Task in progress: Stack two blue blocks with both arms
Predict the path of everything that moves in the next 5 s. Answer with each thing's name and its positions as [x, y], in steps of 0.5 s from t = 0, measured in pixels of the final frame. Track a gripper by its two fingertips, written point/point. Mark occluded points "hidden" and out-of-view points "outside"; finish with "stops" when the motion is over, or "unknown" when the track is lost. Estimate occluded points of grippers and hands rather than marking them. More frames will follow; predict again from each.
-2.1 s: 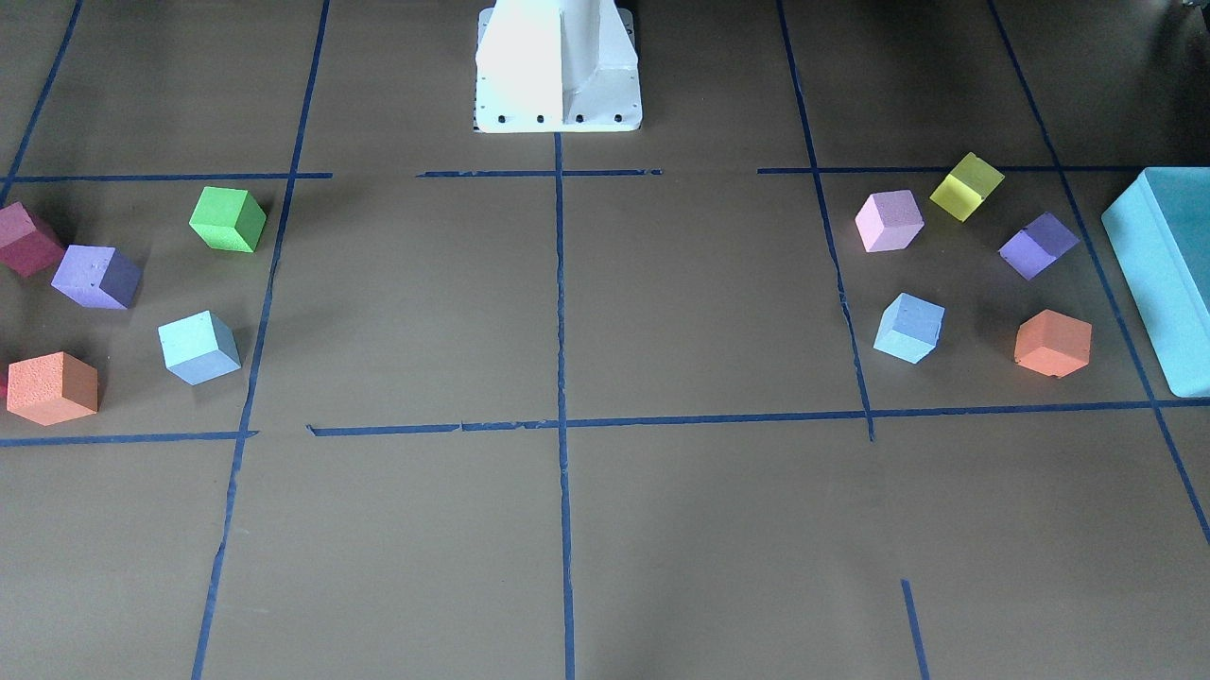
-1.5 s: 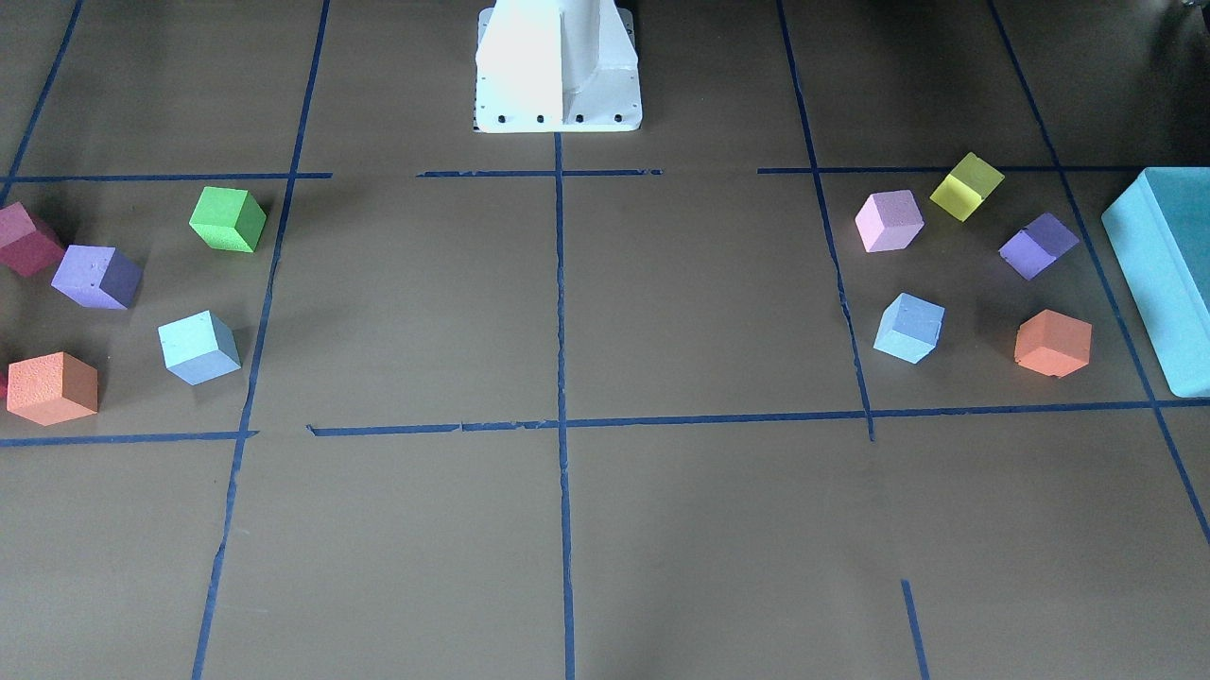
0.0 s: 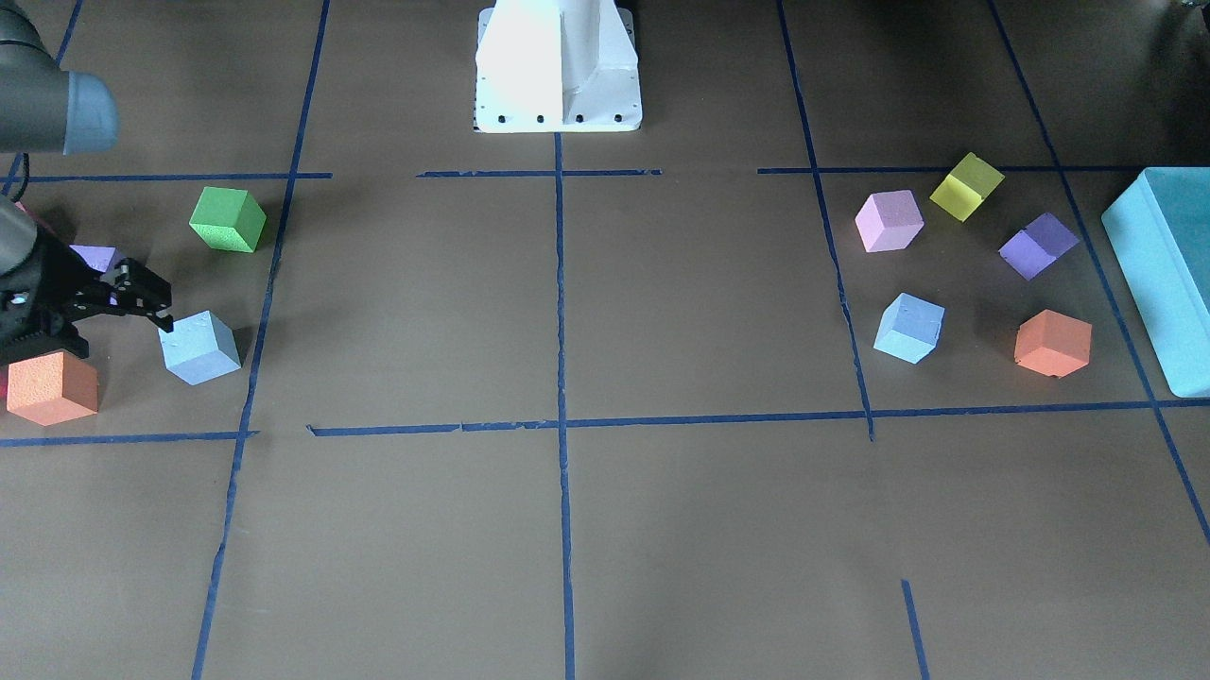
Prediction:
light blue block: [199, 348] [199, 348] [200, 348] [202, 348] [326, 342] [463, 336] [552, 330] [561, 322] stops
robot's left gripper: outside outside outside outside outside outside outside outside outside outside [1114, 305]/[1050, 274]
robot's right gripper: [169, 327]/[90, 352] [227, 335]/[153, 356] [244, 343]/[176, 362] [239, 350]/[191, 362] [356, 347]/[310, 357] [537, 338]/[492, 340] [578, 338]/[534, 336] [586, 330]/[543, 327] [600, 322]/[541, 319] [597, 290]/[528, 290] [490, 249]/[414, 253]

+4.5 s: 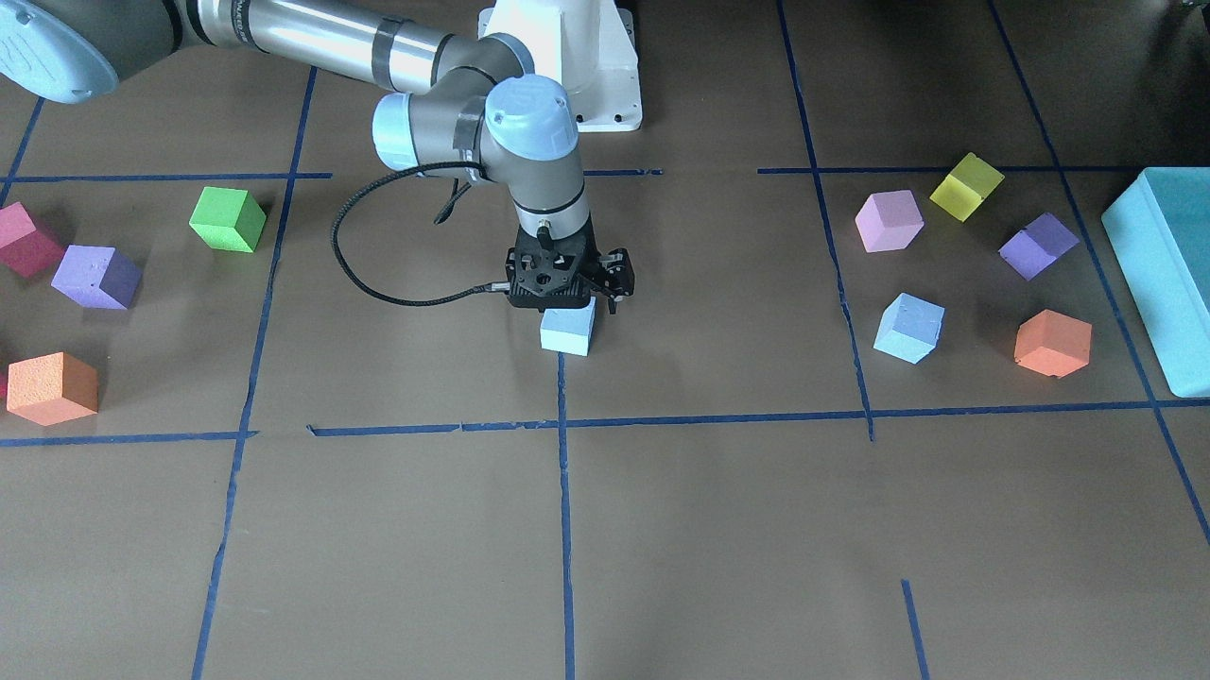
light blue block: [909, 327] [909, 327] [909, 327] [909, 327] [909, 327] [909, 327] [852, 326] [765, 326] [679, 324] [609, 315] [585, 308]
robot's left gripper: outside [1114, 305]/[1050, 274] [988, 338]/[926, 301] [958, 335]/[900, 299] [945, 336]/[888, 302] [939, 341]/[882, 309] [918, 340]/[874, 316] [811, 344]/[773, 328] [683, 331]/[645, 314] [625, 327]/[587, 313] [603, 317]/[565, 306]
robot's right gripper: [597, 290]/[528, 290] [490, 249]/[414, 253] [387, 261]/[308, 268] [375, 276]/[295, 282] [375, 280]/[296, 286] [377, 280]/[298, 285] [382, 279]/[303, 284] [373, 282]/[294, 287] [325, 298]/[243, 301] [291, 307]/[207, 310] [282, 309]/[198, 312]

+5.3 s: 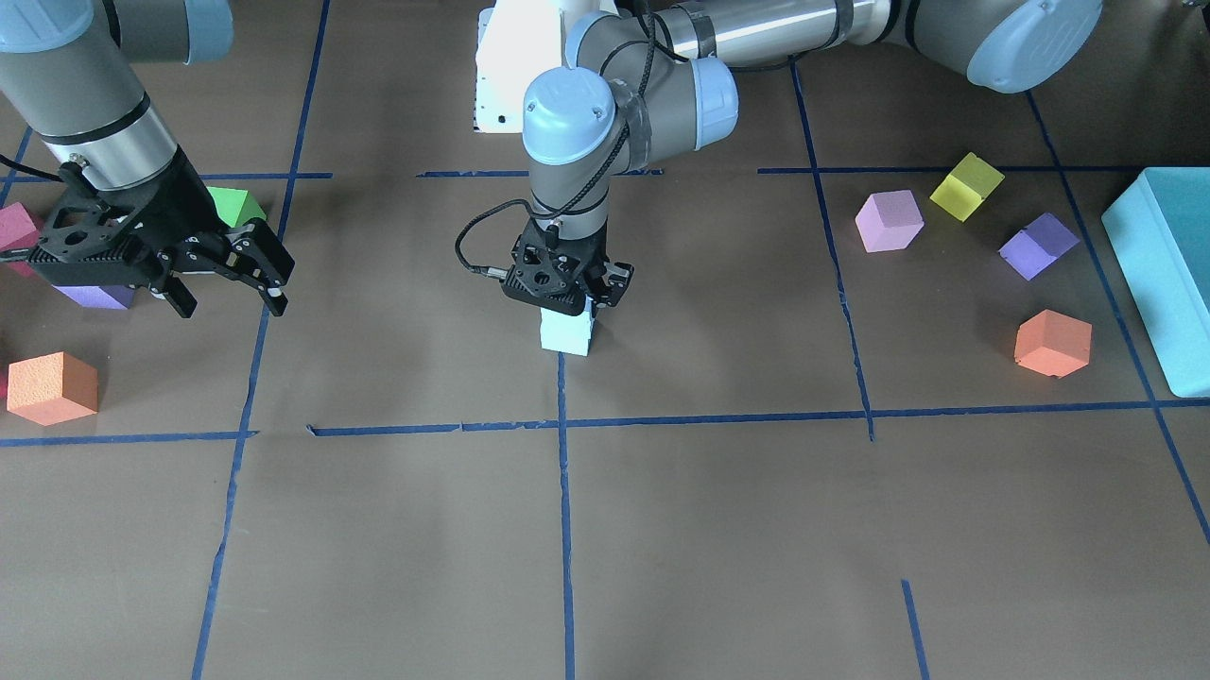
robot's left gripper: [593, 314]/[556, 304] [589, 315]/[553, 304] [585, 309]/[548, 298] [584, 305]/[548, 294] [586, 306]/[549, 295] [598, 306]/[535, 286] [605, 290]/[535, 269] [724, 275]/[641, 256] [1003, 272]/[913, 251] outside/[1164, 222] outside
robot's right gripper: [280, 310]/[197, 313] [280, 311]/[196, 313] [280, 312]/[197, 314] [280, 312]/[197, 314] [280, 312]/[197, 314] [280, 312]/[197, 314] [280, 312]/[197, 314] [265, 314]/[180, 316] [122, 314]/[30, 321] outside outside

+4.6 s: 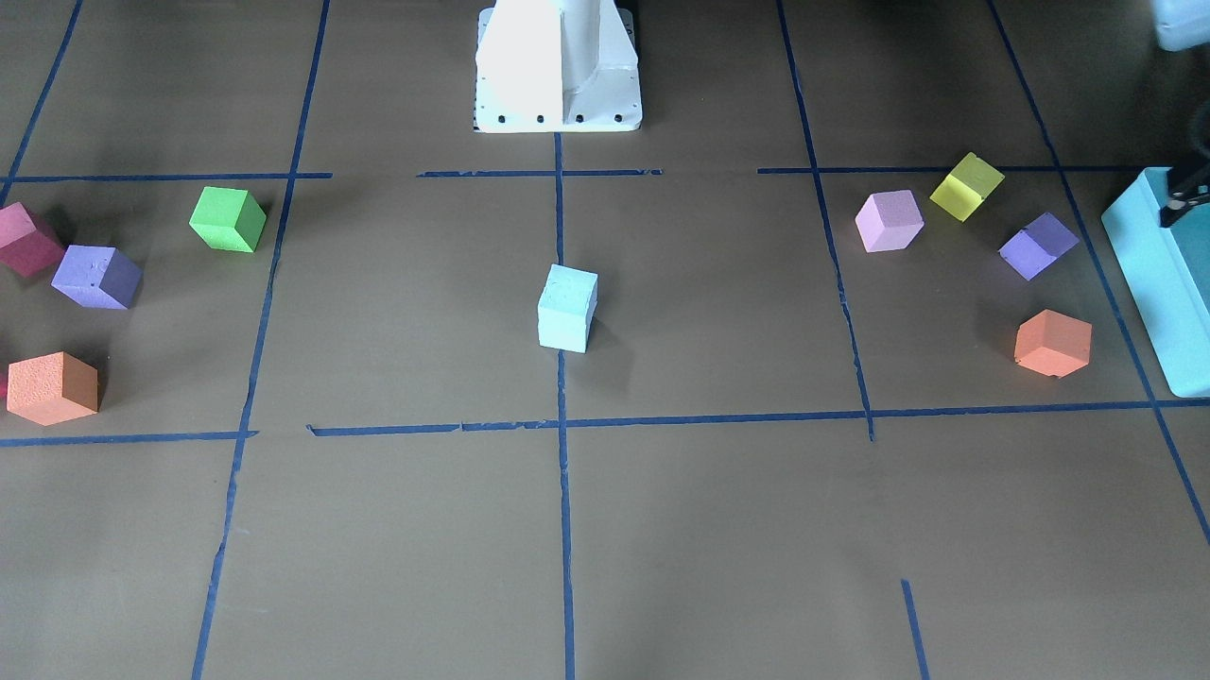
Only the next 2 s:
robot's left gripper: outside/[1199, 215] outside outside outside outside

